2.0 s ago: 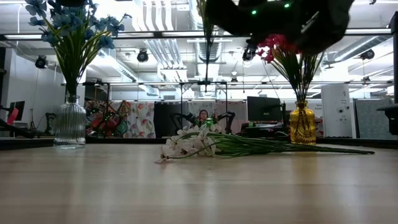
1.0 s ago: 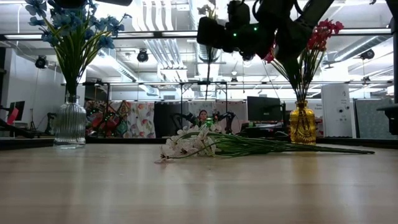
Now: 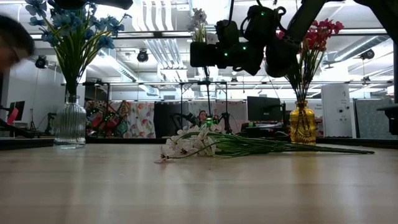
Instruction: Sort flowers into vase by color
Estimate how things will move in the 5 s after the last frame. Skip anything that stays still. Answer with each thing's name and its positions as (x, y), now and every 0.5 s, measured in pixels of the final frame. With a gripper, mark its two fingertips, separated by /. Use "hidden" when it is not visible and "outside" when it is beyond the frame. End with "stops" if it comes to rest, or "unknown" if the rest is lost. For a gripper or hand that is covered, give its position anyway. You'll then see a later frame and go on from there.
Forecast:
white flower bunch: (203, 60) (203, 62) (203, 64) (202, 69) (201, 73) (199, 79) (197, 88) stops
robot's right gripper: (202, 56)/(202, 56) (203, 59)/(203, 59) (203, 62)/(203, 62) (202, 66)/(202, 66) (201, 69)/(201, 69) (199, 74)/(199, 74) (196, 76)/(202, 76) (195, 76)/(208, 72) (197, 71)/(212, 64) (185, 70)/(200, 65) (269, 100)/(263, 100)

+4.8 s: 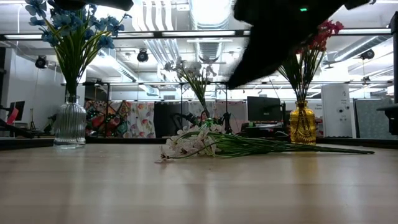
white flower bunch: (249, 143) (249, 143) (249, 143) (244, 130) (238, 54) (228, 50) (217, 46) (211, 47) (211, 57) (211, 59) (211, 60)
robot's right gripper: (214, 83)/(220, 86) (285, 126)/(278, 121) (278, 157)/(274, 150) (272, 139)/(272, 139) (251, 67)/(251, 67) (229, 21)/(229, 22) (212, 38)/(213, 39) (208, 54)/(209, 54) (209, 65)/(210, 65) (210, 67)/(210, 67) (209, 68)/(210, 68)

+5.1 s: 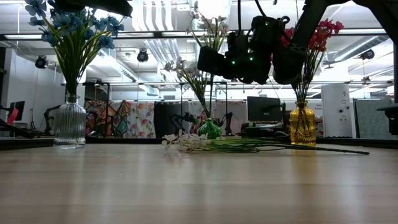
white flower bunch: (211, 60) (206, 64) (201, 64) (204, 59) hidden hidden hidden hidden hidden (260, 1) (244, 1)
robot's left gripper: (130, 12)/(130, 12) (130, 12)/(130, 12) (130, 13)/(130, 13) (134, 5)/(134, 5) outside outside outside outside outside outside outside
robot's right gripper: (209, 68)/(210, 68) (207, 67)/(212, 69) (208, 68)/(210, 69) (209, 37)/(209, 37) outside outside outside outside outside outside outside

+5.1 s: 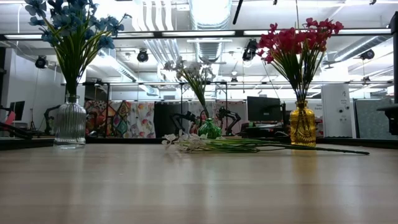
white flower bunch: (241, 1) hidden (243, 1) (220, 21) (215, 50) (214, 53) (210, 56) (208, 64) (200, 79) (191, 83) (187, 80)
robot's right gripper: outside outside outside (211, 19)/(212, 19) (206, 56)/(206, 57) (209, 65)/(209, 65) (206, 69)/(206, 69) (205, 71)/(207, 71) (204, 85)/(214, 85) (213, 89)/(225, 88) (233, 107)/(240, 104)

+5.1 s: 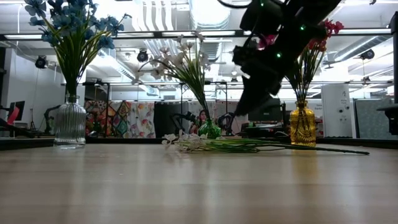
white flower bunch: (251, 145) (252, 144) (248, 137) (236, 122) (234, 65) (273, 1) hidden hidden hidden hidden hidden
robot's right gripper: (236, 113)/(241, 112) (261, 149)/(264, 145) (264, 152)/(264, 152) (245, 127)/(245, 127) (219, 78)/(219, 79) outside outside outside outside outside outside

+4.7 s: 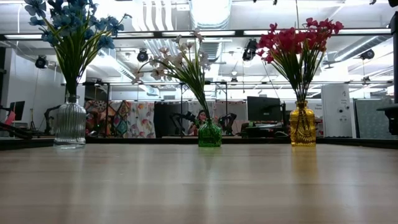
white flower bunch: hidden hidden hidden hidden (227, 5) (223, 23) (219, 42) (216, 54) (216, 54) (214, 62) (212, 69)
robot's left gripper: outside outside outside outside outside (160, 14)/(162, 7) (154, 20)/(156, 16) stops
robot's right gripper: outside outside outside outside outside (215, 42)/(215, 42) (212, 66)/(212, 66) (211, 76)/(211, 76) (210, 71)/(210, 71) (210, 80)/(210, 80) (208, 88)/(209, 88)

